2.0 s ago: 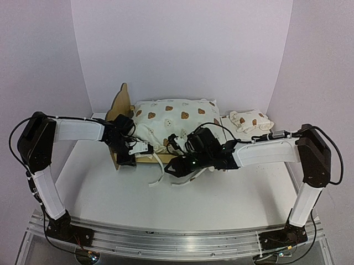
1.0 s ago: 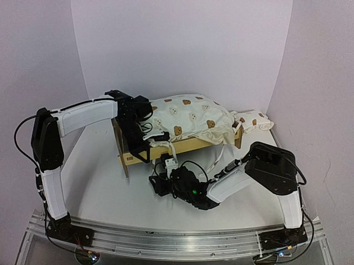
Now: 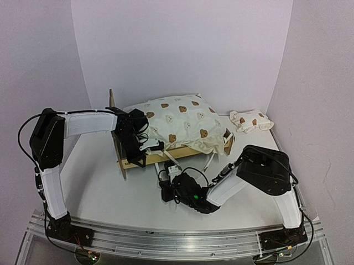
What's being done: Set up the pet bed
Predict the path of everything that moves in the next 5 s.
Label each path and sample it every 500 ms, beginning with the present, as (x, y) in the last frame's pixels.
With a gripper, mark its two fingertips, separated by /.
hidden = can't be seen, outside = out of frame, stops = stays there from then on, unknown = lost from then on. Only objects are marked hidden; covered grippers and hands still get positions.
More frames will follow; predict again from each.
wooden pet bed frame: (169, 136) (168, 138) (168, 138) (166, 142) (162, 147) (159, 152) (157, 154) (155, 156) (154, 155) (154, 155) (158, 150)
large bear-print cushion with ties: (177, 123) (176, 126) (176, 126) (175, 130) (172, 135) (169, 141) (167, 144) (164, 146) (164, 146) (165, 147) (167, 139)
robot's left gripper: (144, 165)/(144, 166) (145, 153)/(146, 163) (149, 147)/(146, 161) (145, 151)/(145, 152) (127, 166)/(127, 166) (127, 163)/(125, 169) (126, 156)/(126, 156) (113, 176)/(109, 182) (117, 168)/(105, 184) (135, 164)/(130, 178) (141, 175)/(139, 181)
robot's right gripper: (161, 183)/(161, 183) (159, 185)/(159, 185) (158, 184)/(158, 184) (160, 186)/(160, 186) (164, 205)/(164, 205) (161, 210)/(161, 210) (159, 217)/(159, 217) (162, 223)/(162, 223) (166, 200)/(174, 193) (211, 160)/(223, 158) (214, 155)/(223, 154)

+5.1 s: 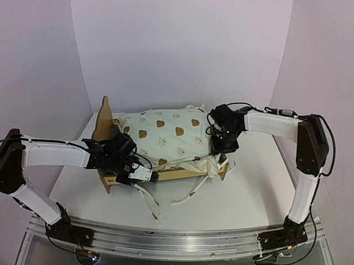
wooden pet bed frame: (158, 149) (164, 136) stops
large bear-print cushion with ties: (168, 138) (173, 128) stops
robot's left gripper: (142, 173)/(140, 180) (146, 154)/(143, 167) (140, 160)/(140, 175) (127, 162)/(135, 168) (120, 167)/(130, 169) (118, 171)/(128, 170) (127, 178)/(136, 174) (133, 170)/(138, 167) (137, 164)/(141, 162) (138, 167)/(138, 167) (134, 172)/(134, 172)
robot's right gripper: (214, 153)/(223, 152) (218, 141)/(229, 140) (191, 159)/(202, 154) (156, 196)/(166, 192) (141, 197)/(149, 193) (142, 201)/(142, 201) (142, 199)/(142, 199) (142, 202)/(142, 202) (143, 200)/(143, 200) (144, 190)/(144, 190) (142, 166)/(142, 166)

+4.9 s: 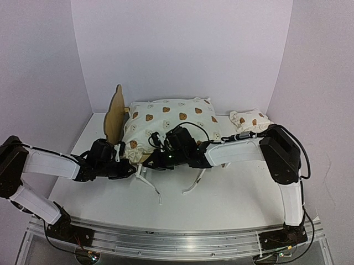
robot's left gripper: (135, 170)/(135, 170) (134, 173)/(134, 173) (130, 171)/(135, 171) (118, 180)/(123, 179) (120, 178)/(125, 176) (115, 176)/(120, 170) (117, 174)/(121, 166) (119, 170)/(123, 162) (124, 170)/(126, 165) (124, 167)/(124, 167) (120, 172)/(120, 172)
robot's right gripper: (144, 166)/(144, 166) (138, 170)/(138, 170) (133, 170)/(133, 170) (132, 169)/(132, 169) (131, 170)/(131, 170) (130, 169)/(130, 169) (128, 169)/(128, 169) (127, 170)/(127, 170) (127, 171)/(127, 171) (127, 171)/(127, 171) (129, 176)/(132, 175)

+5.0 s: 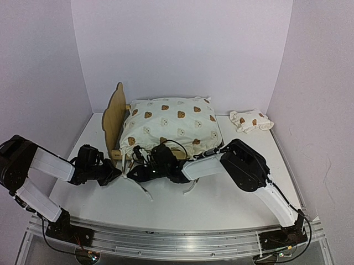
robot's left gripper: (120, 172)/(120, 172) (119, 169)/(119, 169) (116, 159)/(116, 159) (104, 159)/(105, 159) (96, 160)/(96, 160) (97, 160)/(97, 160) (86, 145)/(94, 148) (133, 140)/(137, 152) (137, 138)/(141, 151) (134, 144)/(134, 145) (130, 138)/(131, 138)
robot's right gripper: (129, 176)/(131, 175) (131, 187)/(140, 181) (142, 182)/(142, 182) (156, 140)/(156, 140) (157, 135)/(157, 135) (148, 152)/(148, 151) (158, 178)/(168, 172) (193, 143)/(202, 142) (181, 148)/(189, 147) (186, 148)/(186, 148) (196, 131)/(196, 131)

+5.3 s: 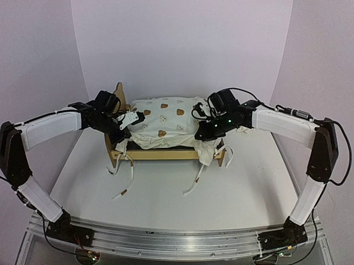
large bear-print cushion with ties: (170, 124) (170, 127) (170, 131) stops
small bear-print pillow: (251, 121) hidden hidden hidden hidden (250, 120) (249, 117) (251, 108) (240, 102) (212, 108) (183, 114)
robot's left gripper: (129, 136)/(129, 136) (126, 142)/(126, 142) (132, 141)/(133, 157) (133, 150)/(135, 162) (119, 155)/(120, 166) (114, 155)/(115, 169) (115, 145)/(117, 161) (124, 121)/(129, 137) (138, 94)/(146, 107) (164, 90)/(175, 103) (169, 99)/(172, 102)
robot's right gripper: (197, 137)/(197, 137) (200, 147)/(200, 147) (195, 155)/(203, 153) (210, 150)/(221, 148) (237, 128)/(248, 129) (253, 121)/(263, 129) (253, 122)/(253, 124) (257, 115)/(257, 115) (243, 85)/(243, 85) (197, 104)/(198, 104) (183, 112)/(183, 112)

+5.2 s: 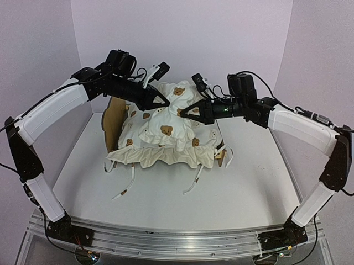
small bear-print pillow: (172, 116) (146, 108) (133, 104) (132, 109) (127, 112) (126, 113) (129, 114) stops
robot's left gripper: (169, 104)/(169, 104) (135, 90)/(135, 90) (130, 97)/(130, 97) (125, 99)/(132, 103) (118, 78)/(130, 86) (120, 98)/(129, 106) (141, 117)/(146, 124) (141, 118)/(150, 130) (143, 100)/(154, 115) (90, 80)/(106, 87) (61, 147)/(79, 144)
robot's right gripper: (181, 114)/(181, 114) (182, 113)/(193, 112) (188, 118)/(199, 116) (189, 118)/(201, 116) (221, 119)/(237, 119) (235, 122)/(250, 124) (236, 126)/(251, 128) (235, 126)/(250, 129) (235, 127)/(250, 129) (260, 127)/(276, 131) (271, 167)/(287, 172)

